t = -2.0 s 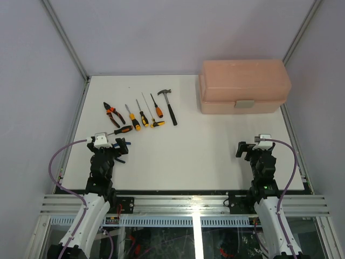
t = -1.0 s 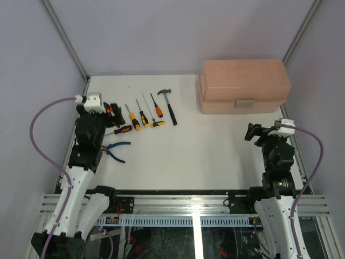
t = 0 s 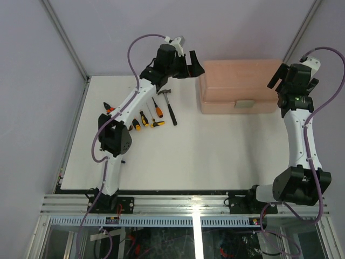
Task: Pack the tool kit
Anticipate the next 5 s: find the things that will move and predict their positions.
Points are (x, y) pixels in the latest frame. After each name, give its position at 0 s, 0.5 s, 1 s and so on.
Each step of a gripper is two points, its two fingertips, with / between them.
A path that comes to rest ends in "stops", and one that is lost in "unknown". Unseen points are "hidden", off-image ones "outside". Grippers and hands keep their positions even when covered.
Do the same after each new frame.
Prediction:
pink plastic toolbox: (244, 87) (244, 87) (244, 87) (241, 87) (236, 88) (221, 91) (217, 93) (224, 96) (228, 97) (229, 97) (230, 99)
robot's left gripper: (188, 72)/(203, 70) (200, 77)/(215, 75) (197, 76)/(213, 74) (194, 77)/(209, 74) (190, 79)/(205, 75) (181, 76)/(197, 74) (179, 73)/(195, 71) (188, 76)/(202, 76) stops
robot's right gripper: (276, 82)/(296, 92) (288, 72)/(305, 83) (283, 61)/(298, 70) (276, 72)/(284, 78) (271, 80)/(278, 83) (256, 90)/(264, 92) (243, 115)/(250, 116) (236, 98)/(247, 100) (242, 82)/(258, 84) (261, 63)/(276, 66) (264, 82)/(277, 86)

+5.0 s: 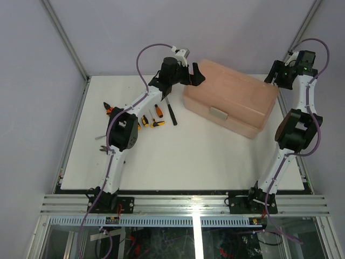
pink plastic toolbox: (230, 98) (225, 113) (224, 114) (223, 114) (223, 114) (223, 114) (225, 114) (225, 114) (225, 114) (224, 115) (227, 118)
robot's left gripper: (190, 76)/(204, 78) (191, 75)/(205, 78) (181, 76)/(195, 75) (159, 94)/(172, 88) (174, 113)/(187, 106) (189, 119)/(198, 111) (195, 122)/(200, 112) (197, 121)/(200, 110) (199, 119)/(200, 109) (199, 119)/(200, 110) (200, 119)/(200, 112)
robot's right gripper: (264, 82)/(277, 86) (254, 109)/(267, 112) (260, 94)/(275, 98) (221, 86)/(234, 86) (218, 99)/(228, 98) (219, 100)/(227, 99) (220, 101)/(227, 100) (245, 81)/(258, 81) (252, 106)/(263, 108) (246, 106)/(255, 107) (246, 111)/(254, 112)

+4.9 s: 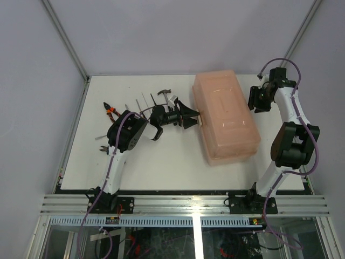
pink plastic toolbox: (226, 118) (229, 118) (226, 118) (225, 119) (225, 119) (227, 118) (228, 119) (231, 120) (234, 120) (233, 120) (229, 121)
robot's left gripper: (200, 118)/(200, 112) (201, 118)/(203, 111) (194, 119)/(200, 114) (190, 119)/(190, 118) (189, 114)/(189, 114) (195, 105)/(195, 105) (200, 102)/(201, 102) (201, 102)/(202, 102) (194, 103)/(195, 103) (180, 110)/(180, 110) (170, 116)/(171, 116)
robot's right gripper: (246, 110)/(254, 112) (248, 111)/(256, 112) (245, 114)/(253, 115) (245, 108)/(255, 110) (244, 88)/(254, 89) (234, 92)/(244, 93) (222, 95)/(234, 96) (223, 97)/(236, 98) (240, 96)/(254, 97) (256, 99)/(271, 101) (259, 110)/(273, 111)

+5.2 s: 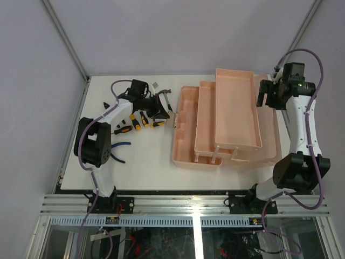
pink plastic toolbox: (227, 121) (229, 123) (230, 125) stops
robot's left gripper: (170, 118)/(170, 117) (171, 118)/(172, 118) (170, 118)/(171, 118) (162, 130)/(172, 125) (134, 112)/(147, 105) (110, 122)/(124, 113) (137, 103)/(150, 95) (163, 94)/(175, 89) (161, 94)/(172, 89) (161, 100)/(169, 95) (162, 102)/(167, 99)
robot's right gripper: (257, 105)/(275, 108) (257, 82)/(276, 85) (253, 86)/(270, 90) (252, 86)/(269, 90) (252, 85)/(269, 88) (215, 76)/(230, 74) (194, 77)/(209, 75) (214, 83)/(232, 81) (221, 86)/(240, 85) (222, 89)/(241, 88) (224, 89)/(243, 88)

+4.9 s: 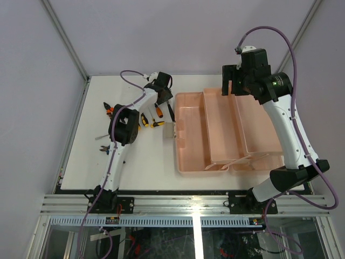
black-handled claw hammer: (169, 106) (169, 106) (165, 111) (162, 114) (161, 113) (159, 109) (168, 101) (187, 113) (197, 123) (202, 132) (200, 137)
robot's left gripper: (162, 102)/(167, 98) (160, 103)/(166, 101) (160, 107)/(161, 107) (160, 111)/(161, 111) (160, 108)/(161, 108) (159, 102)/(159, 102) (168, 94)/(168, 94) (188, 107)/(189, 107) (198, 117)/(199, 117) (200, 125)/(201, 125) (197, 133)/(198, 133)
robot's right gripper: (223, 89)/(242, 88) (232, 87)/(251, 88) (237, 88)/(256, 89) (234, 90)/(253, 91) (232, 89)/(251, 90) (226, 90)/(243, 90) (223, 91)/(241, 91) (227, 90)/(244, 91) (229, 91)/(246, 92) (231, 92)/(249, 94) (231, 93)/(250, 94)

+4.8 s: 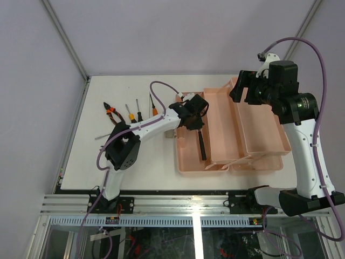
robot's left gripper: (199, 128)/(199, 128) (196, 137)/(197, 137) (196, 136)/(200, 135) (196, 131)/(203, 130) (187, 107)/(195, 105) (135, 104)/(150, 100) (141, 114)/(154, 112) (144, 120)/(154, 119) (145, 124)/(154, 123) (146, 126)/(153, 125) (147, 125)/(147, 125)
robot's right gripper: (231, 93)/(250, 94) (232, 94)/(250, 94) (232, 93)/(251, 94) (232, 93)/(251, 94) (232, 93)/(251, 94) (223, 89)/(241, 90) (217, 91)/(235, 92) (218, 91)/(236, 93) (220, 93)/(239, 94) stops

